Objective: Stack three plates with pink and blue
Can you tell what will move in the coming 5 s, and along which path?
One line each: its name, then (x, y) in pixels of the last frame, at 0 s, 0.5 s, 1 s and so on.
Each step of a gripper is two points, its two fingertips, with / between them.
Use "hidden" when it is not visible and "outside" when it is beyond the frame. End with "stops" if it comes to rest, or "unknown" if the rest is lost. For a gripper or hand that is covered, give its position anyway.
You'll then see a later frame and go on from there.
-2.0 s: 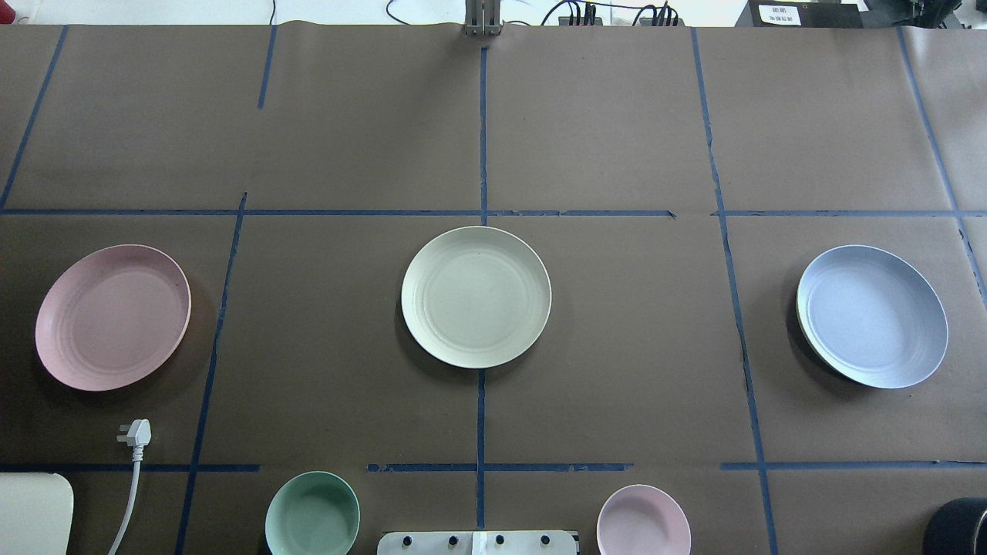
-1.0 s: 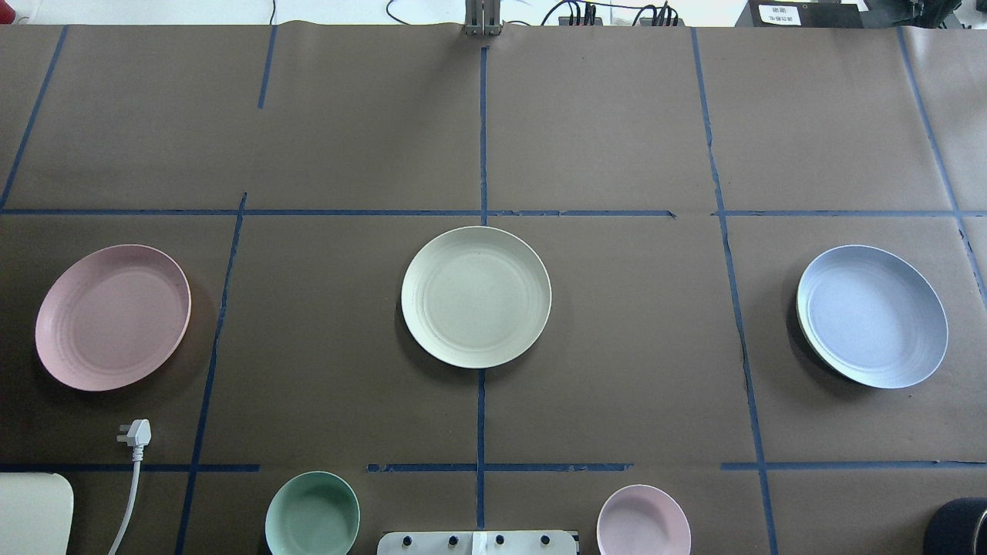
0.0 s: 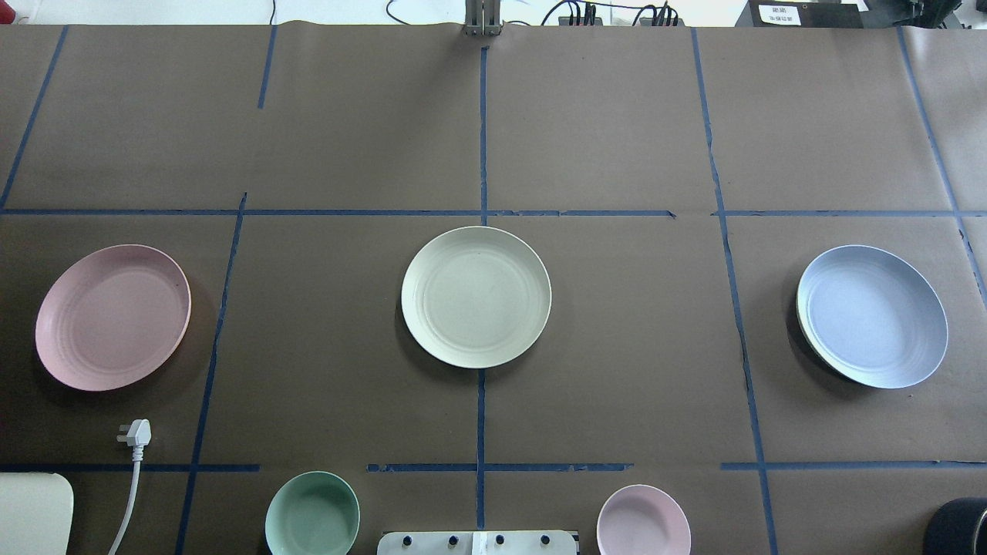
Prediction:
pink plate: (113, 316) (113, 316) (113, 316) (113, 316) (114, 305) (117, 289) (120, 272) (233, 264) (366, 257) (462, 262) (473, 284)
robot's left gripper: outside outside outside/(28, 275) (13, 307)/(66, 298) (35, 312)/(64, 308) (41, 321)/(44, 320) (34, 294)/(36, 293) (147, 228)/(149, 227) (321, 248)/(323, 247) (391, 295)/(393, 293) (403, 315)/(406, 313)

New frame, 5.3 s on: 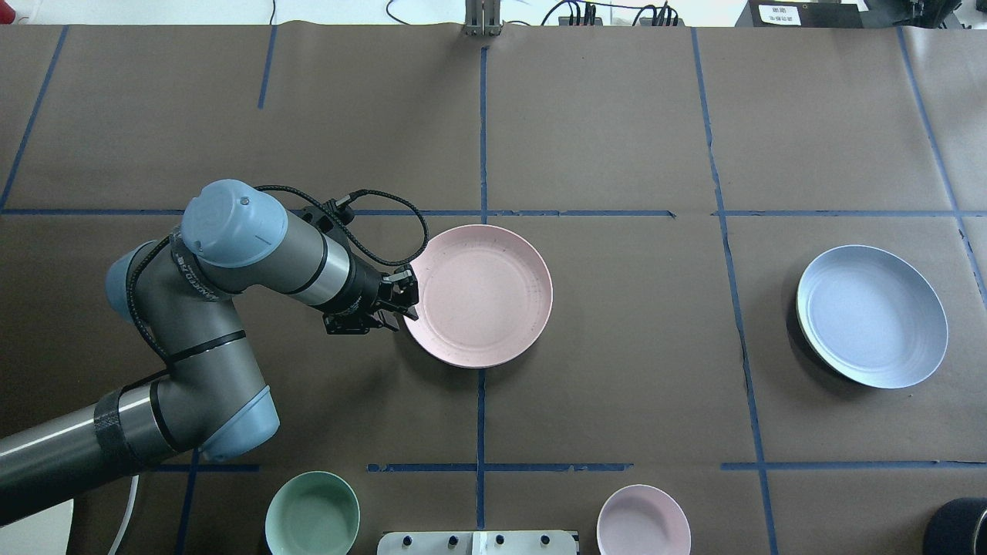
blue plate: (871, 316) (871, 316) (871, 316) (871, 316) (871, 316) (873, 315) (870, 293) (857, 240) (714, 224) (623, 234) (563, 260)
robot's left gripper: (399, 324)/(415, 315) (354, 308)/(404, 278) (268, 290)/(332, 266) (147, 275)/(220, 262) (93, 262)/(168, 252) (81, 259)/(157, 249) (58, 255)/(135, 250) outside/(19, 232) outside outside outside
robot's right gripper: outside outside outside (936, 288)/outside (912, 308)/(961, 311) (927, 315)/(937, 315) (941, 300)/(944, 301) (922, 245)/(924, 246) (793, 218)/(795, 220) (649, 270)/(651, 271) (561, 301)/(563, 302)

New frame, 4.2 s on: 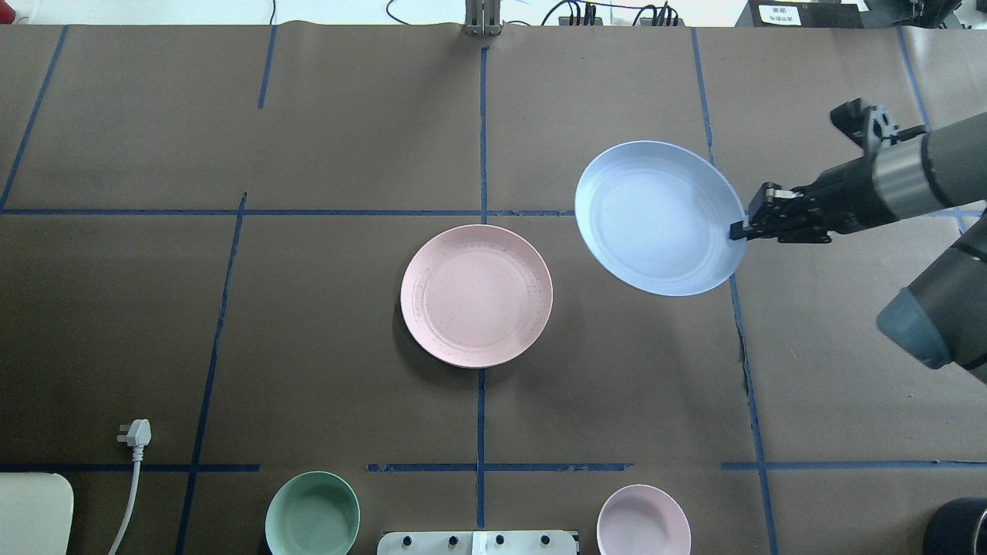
blue plate: (660, 217) (600, 243) (540, 270) (479, 296) stops
robot's right gripper: (729, 235)/(731, 236) (606, 285)/(609, 286) (553, 304)/(556, 305) (550, 306)/(555, 307) (539, 292)/(578, 303) (615, 239)/(670, 250) (794, 232)/(853, 226) (968, 240)/outside outside outside outside

